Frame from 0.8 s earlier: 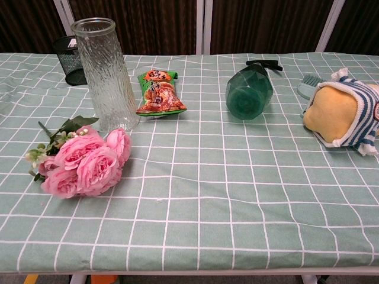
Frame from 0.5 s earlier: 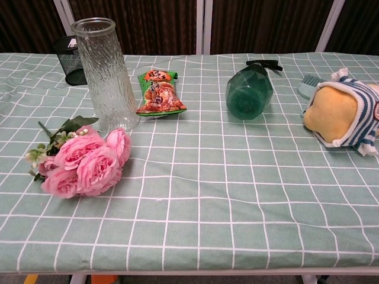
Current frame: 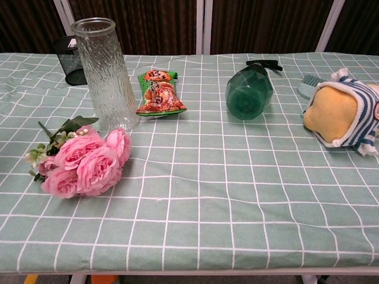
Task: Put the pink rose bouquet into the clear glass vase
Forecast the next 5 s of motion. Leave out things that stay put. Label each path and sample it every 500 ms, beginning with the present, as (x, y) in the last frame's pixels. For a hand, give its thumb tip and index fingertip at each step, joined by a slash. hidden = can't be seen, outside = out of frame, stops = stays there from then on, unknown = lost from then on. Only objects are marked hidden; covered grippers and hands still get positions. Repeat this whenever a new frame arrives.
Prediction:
pink rose bouquet: (81, 157) (81, 157) (81, 157) (86, 157) (88, 153) (78, 158) (66, 158) (41, 124) hidden hidden hidden
five-fingered robot hand: outside (4, 200)/(70, 121) (51, 199)/(113, 127) (69, 197)/(126, 132) (81, 188)/(133, 125) (82, 191)/(128, 136) (82, 187)/(117, 139) (63, 151)/(84, 100) outside outside outside

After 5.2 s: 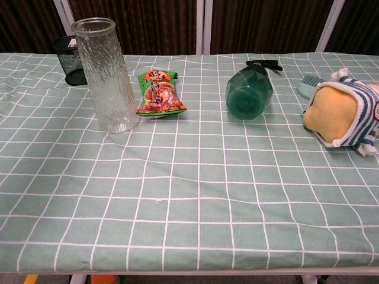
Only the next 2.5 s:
pink rose bouquet: hidden hidden (66, 5) (67, 9) (80, 11) (79, 12)

